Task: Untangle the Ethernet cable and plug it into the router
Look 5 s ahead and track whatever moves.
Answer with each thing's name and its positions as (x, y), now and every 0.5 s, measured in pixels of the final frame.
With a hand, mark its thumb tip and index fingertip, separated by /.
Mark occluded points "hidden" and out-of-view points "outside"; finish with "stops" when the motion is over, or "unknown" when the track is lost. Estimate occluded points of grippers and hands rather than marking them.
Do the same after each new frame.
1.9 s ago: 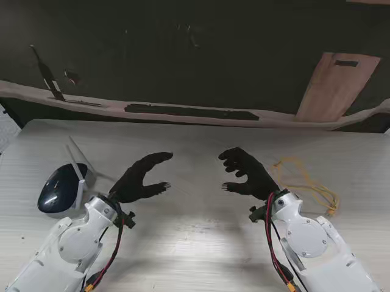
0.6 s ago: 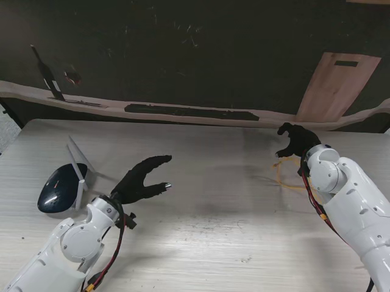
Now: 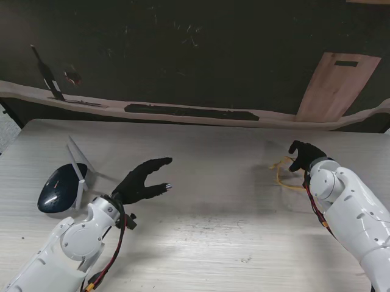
yellow Ethernet cable: (306, 186) (289, 186) (253, 155) (218, 159) (188, 162) (186, 161) (186, 168) (188, 176) (189, 173) (194, 170) (191, 175)
left hand: (171, 186)/(172, 159) (172, 187)/(173, 160) (174, 183)/(175, 159) (181, 177)/(178, 155) (186, 172)/(180, 151) (184, 166)/(181, 148) (177, 156)/(180, 147) (164, 150)/(169, 143) (152, 151)/(158, 144) (154, 152)/(157, 146) (157, 153)/(159, 147)
right hand: (290, 170)/(290, 152) (281, 158)/(283, 152) (244, 127)/(246, 120) (205, 137)/(207, 129) (173, 145)/(176, 137) (180, 147)/(182, 138) (184, 153)/(183, 147) (194, 171)/(189, 168) (216, 181)/(211, 178) (228, 174)/(224, 169) (216, 171)/(211, 155)

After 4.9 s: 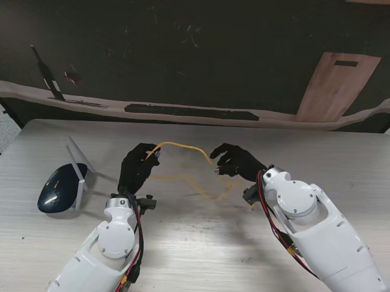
yellow Ethernet cable: (193, 175) (185, 176) (180, 176) (179, 178) (179, 179) (176, 181) (173, 181) (173, 181) (179, 176) (185, 176) (196, 186)
left hand: (158, 154)/(160, 148) (153, 151)/(154, 145) (149, 150)/(150, 145) (148, 153)/(149, 149) (150, 155)/(150, 151) (151, 156)/(151, 151) (152, 156)/(152, 151) (152, 156)/(152, 152) (153, 157)/(153, 152) (158, 162)/(157, 157) (167, 173)/(165, 168)
right hand: (216, 171)/(211, 157) (215, 170)/(211, 145) (216, 187)/(212, 175) (214, 194)/(211, 185) (205, 199)/(204, 191) (192, 210)/(192, 200) (183, 214)/(181, 199) (178, 212)/(174, 195) (204, 196)/(197, 179) (221, 176)/(213, 167) (219, 161)/(213, 163)

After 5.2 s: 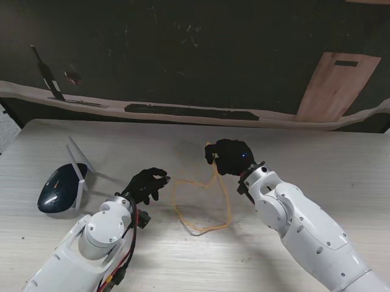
yellow Ethernet cable: (203, 192) (197, 196) (195, 203) (193, 204) (191, 204) (190, 203) (192, 196) (195, 192) (196, 191) (199, 192) (201, 192)
left hand: (170, 178)/(167, 173) (165, 169)/(165, 156) (171, 179)/(177, 155) (174, 180)/(182, 165) (174, 177)/(179, 167) (174, 176)/(178, 168) (170, 171)/(172, 166) (169, 169)/(170, 164) (170, 170)/(171, 164) (172, 171)/(172, 164) (174, 173)/(175, 156)
right hand: (215, 159)/(210, 162) (204, 167)/(199, 172) (189, 180)/(185, 187) (182, 182)/(178, 190) (182, 180)/(177, 189) (184, 178)/(176, 181) (192, 174)/(182, 161) (180, 170)/(175, 147) (170, 166)/(170, 147) (176, 167)/(178, 161) (185, 163)/(185, 158)

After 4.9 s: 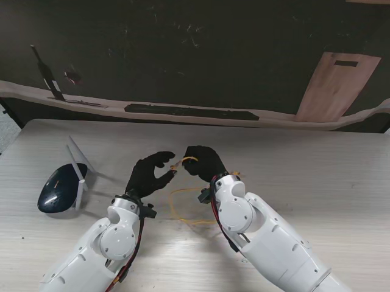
left hand: (174, 172)/(175, 155) (174, 177)/(174, 159) (172, 174)/(175, 162) (171, 173)/(175, 165) (170, 172)/(174, 166) stops
right hand: (183, 164)/(184, 158) (190, 162)/(191, 157) (185, 166)/(186, 160) (182, 168)/(184, 162) (184, 175)/(183, 169) (182, 179)/(180, 169) (180, 177)/(179, 168) stops

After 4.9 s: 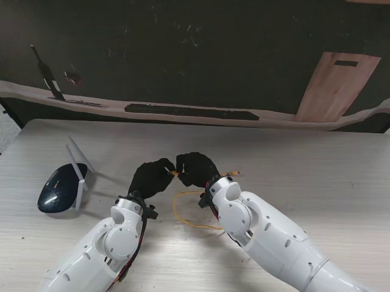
left hand: (172, 175)/(175, 170) (175, 174)/(176, 166) (174, 170)/(174, 157) (148, 164)/(147, 147) (94, 171)/(85, 151) (59, 188)/(45, 170) (62, 195)/(43, 177) (71, 186)/(53, 167) (77, 180)/(59, 161) (79, 181)/(59, 164) (80, 183)/(53, 171)
right hand: (179, 176)/(179, 172) (180, 174)/(180, 169) (184, 171)/(184, 166) (188, 169)/(187, 164) (188, 170)/(187, 165) (187, 172)/(186, 167) stops

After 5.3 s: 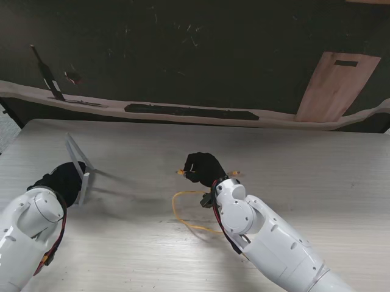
dark router with white antennas: (65, 183) (66, 183) (66, 183) (68, 181) (73, 179) (84, 174) (108, 168) (134, 166) (144, 170) (151, 170) (155, 170)
left hand: (79, 184)/(49, 175) (78, 189)/(38, 187) (79, 189)/(40, 188) (81, 187)/(43, 186) (86, 185)/(50, 181) (97, 183)/(67, 171) (119, 178)/(95, 163) (144, 176)/(125, 158) (154, 180)/(134, 161) (161, 180)/(142, 162) (165, 181)/(146, 162)

